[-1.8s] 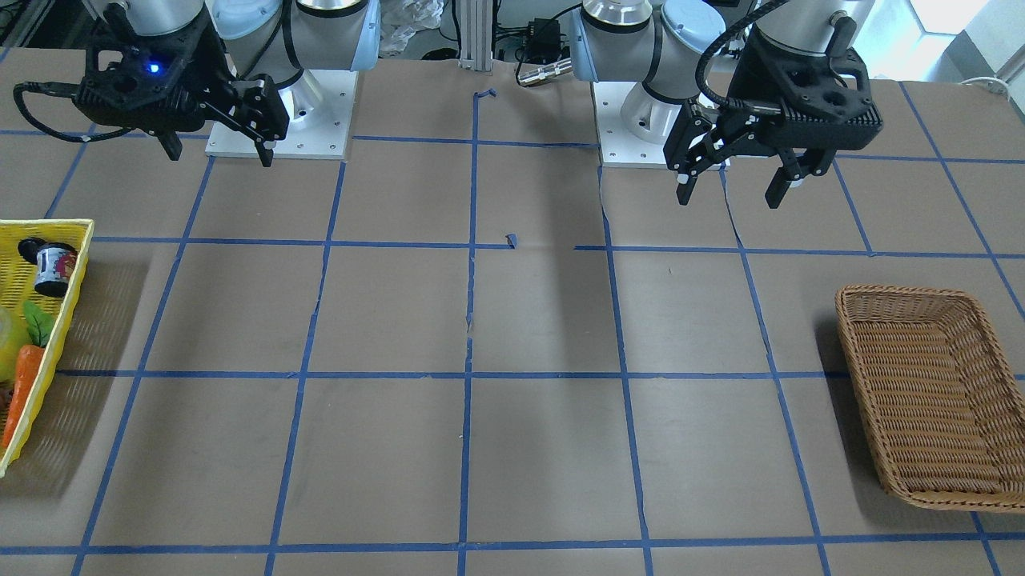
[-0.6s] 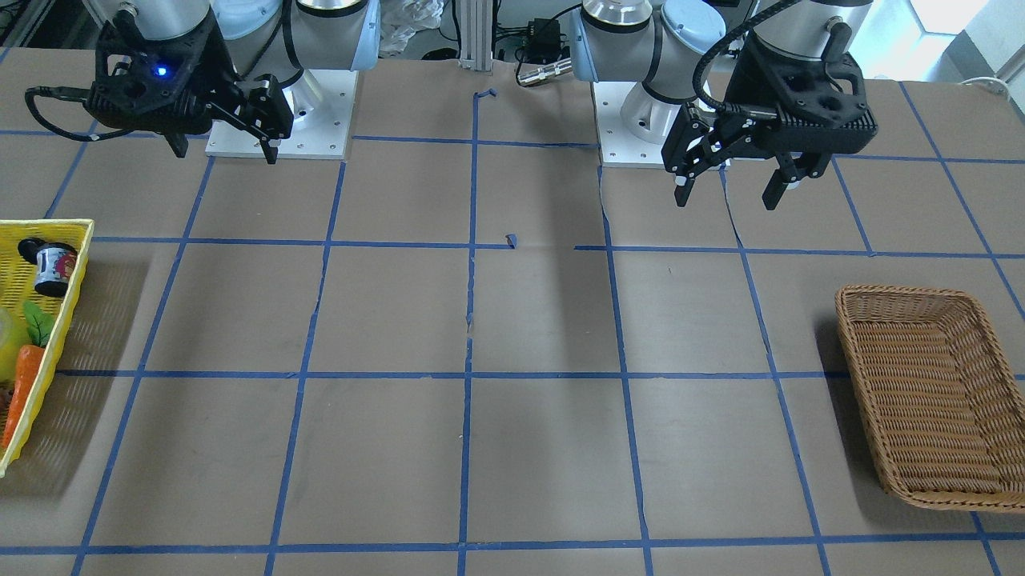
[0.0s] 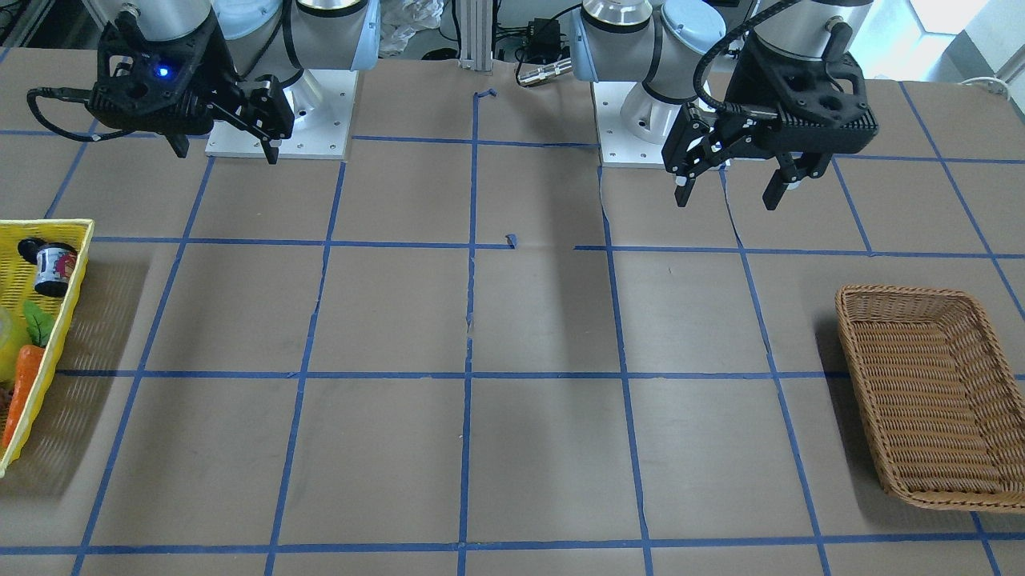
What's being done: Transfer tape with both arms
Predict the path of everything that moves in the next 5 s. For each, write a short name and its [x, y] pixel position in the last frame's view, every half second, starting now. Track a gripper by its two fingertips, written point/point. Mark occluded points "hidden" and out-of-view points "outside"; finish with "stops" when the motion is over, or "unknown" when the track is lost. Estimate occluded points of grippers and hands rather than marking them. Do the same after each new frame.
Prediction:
robot's right gripper: [271, 159]/[188, 153] [271, 160]/[188, 153] [271, 159]/[188, 153] [272, 160]/[189, 153] [271, 160]/[188, 154] [174, 189]/[94, 171] outside outside outside outside outside

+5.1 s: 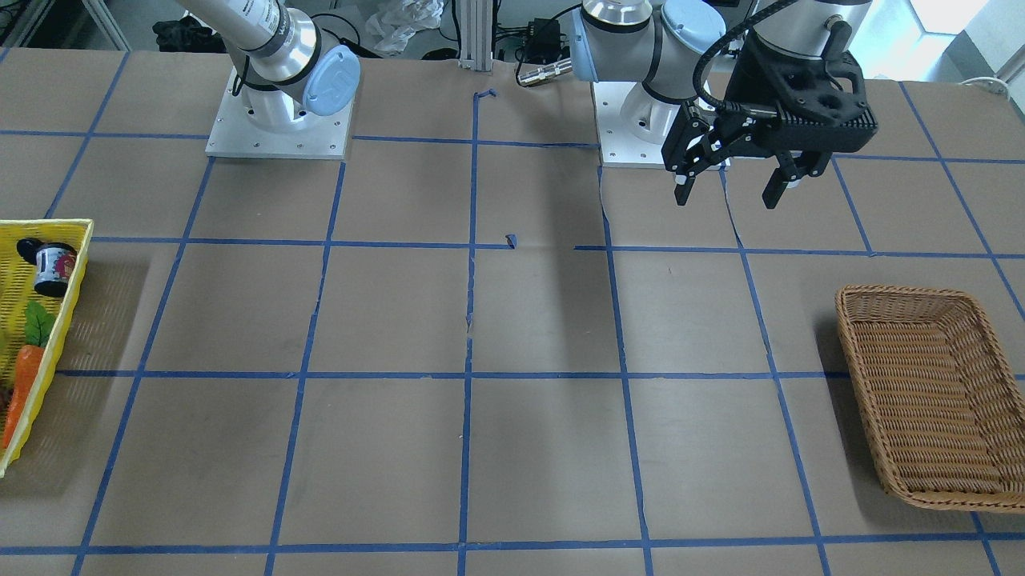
yellow tape roll: hidden hidden [250, 331] [331, 356] [438, 385] [471, 389] stops
robot's left gripper: [763, 204]/[682, 202] [763, 204]/[682, 202] [763, 204]/[682, 202] [764, 204]/[684, 202] [765, 204]/[684, 202] [764, 204]/[684, 202] [767, 206]/[686, 205] [761, 238]/[683, 240] [649, 333]/[578, 334] [557, 362]/[493, 362] [539, 375]/[480, 377]
robot's right gripper: outside outside [136, 335]/[125, 326] [370, 380]/[360, 370] [476, 408]/[468, 397] [496, 406]/[487, 394] [488, 392]/[447, 350] [320, 311]/[255, 275] [245, 196]/[155, 183] [262, 196]/[175, 187] [287, 216]/[205, 214]

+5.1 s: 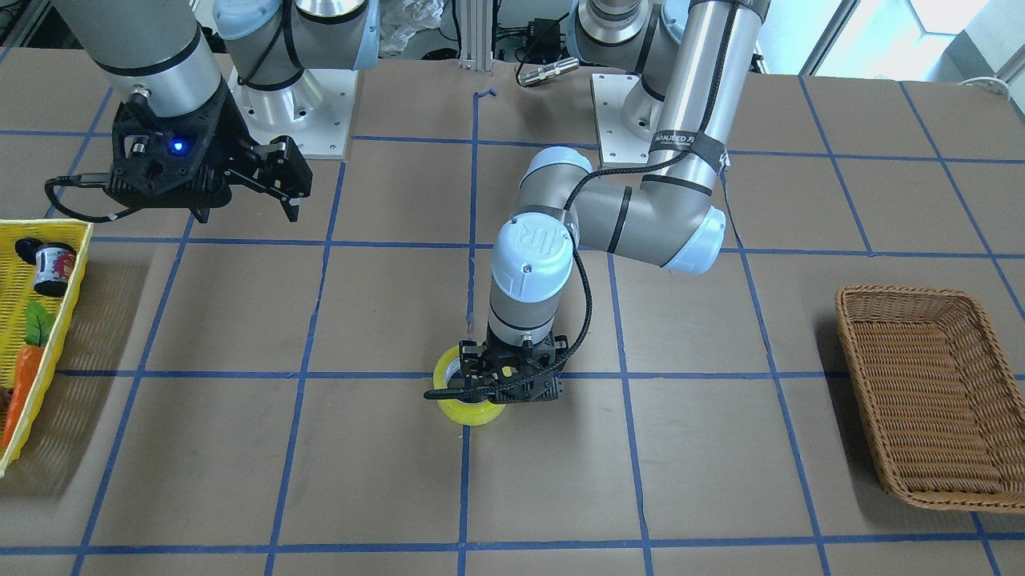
yellow tape roll: [472, 384] [474, 387] [609, 371] [761, 353] [895, 351] [941, 377] [932, 388] [923, 398] stops
robot's left gripper: [537, 377]/[480, 380] [516, 384]/[497, 386] [584, 378]/[569, 379] [798, 358]/[781, 357] [945, 348]/[930, 346] [983, 386]/[969, 384] [966, 402]/[952, 400] [993, 403]/[947, 393] [936, 371]/[861, 355] [778, 295]/[698, 292] [756, 210]/[676, 216]

